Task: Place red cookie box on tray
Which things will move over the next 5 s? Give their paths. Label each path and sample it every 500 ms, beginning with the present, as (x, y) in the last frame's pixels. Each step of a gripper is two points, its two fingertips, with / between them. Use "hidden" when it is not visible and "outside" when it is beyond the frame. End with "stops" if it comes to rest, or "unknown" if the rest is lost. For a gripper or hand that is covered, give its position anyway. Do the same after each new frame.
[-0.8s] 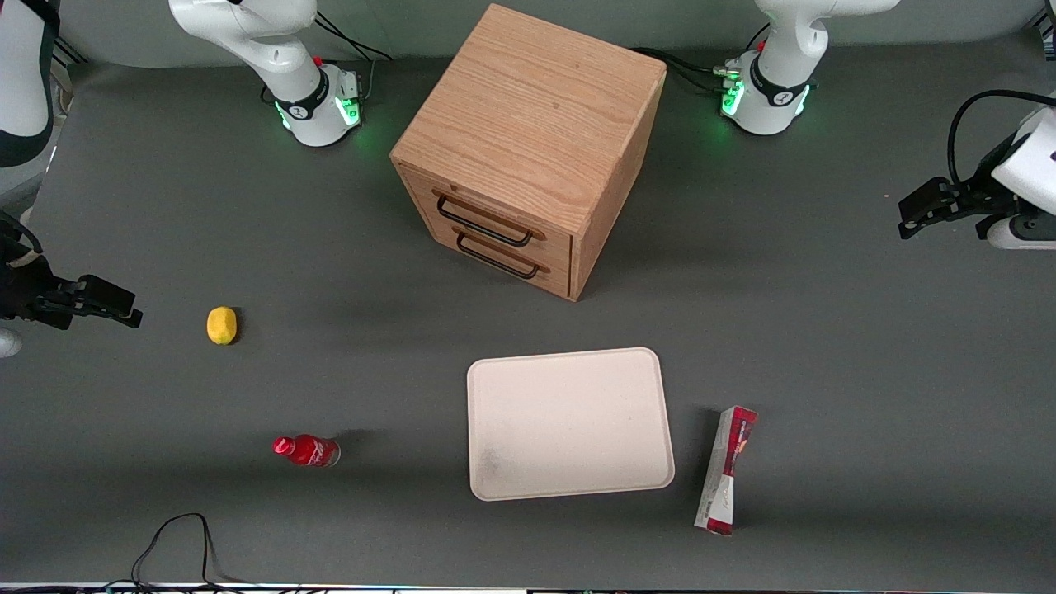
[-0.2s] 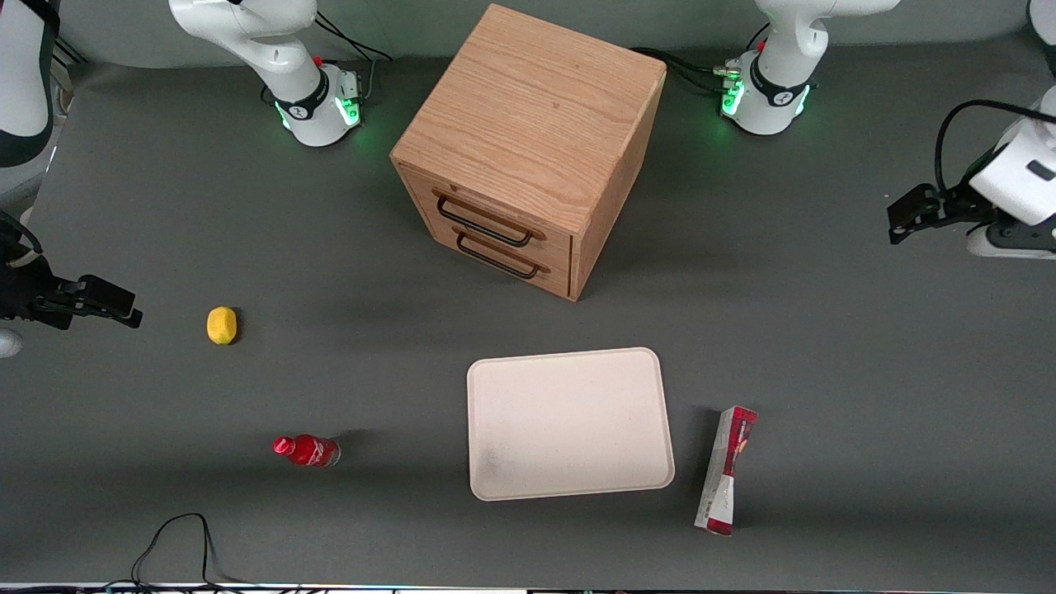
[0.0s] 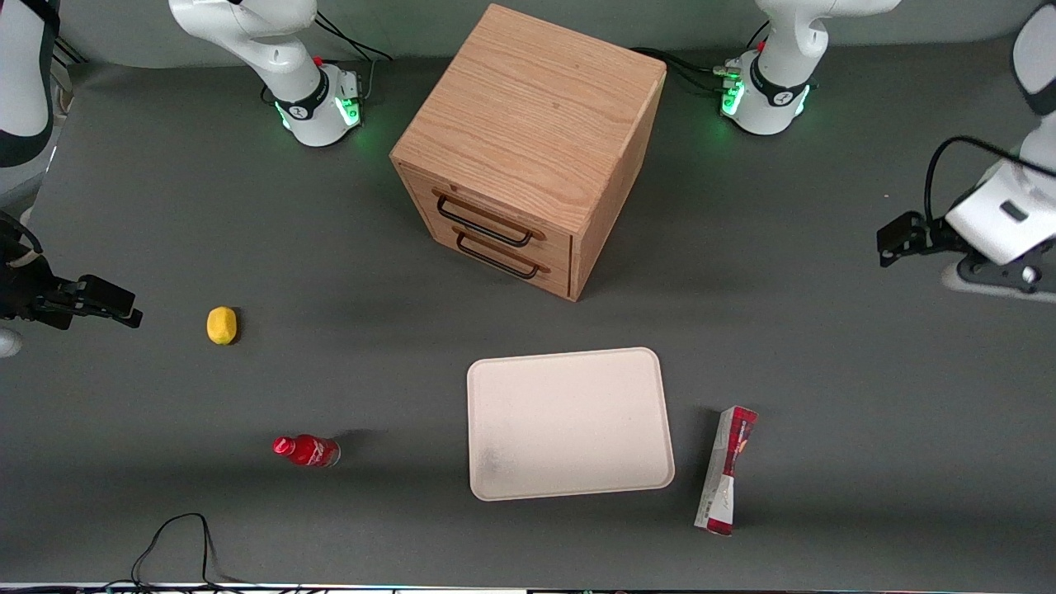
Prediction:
red and white cookie box: (726, 470) (726, 470) (726, 470) (726, 470) (720, 468) (733, 466) (731, 445) (674, 425) (650, 417) stops
gripper: (883, 260)/(956, 268) (828, 345)/(891, 372) (756, 401)/(812, 424) (712, 439)/(762, 459) (709, 448)/(730, 456) (731, 451)/(736, 453) (744, 426)/(748, 427) (658, 404)/(662, 404) (643, 403)/(647, 403) (637, 406)/(645, 406) (639, 416)/(686, 414)

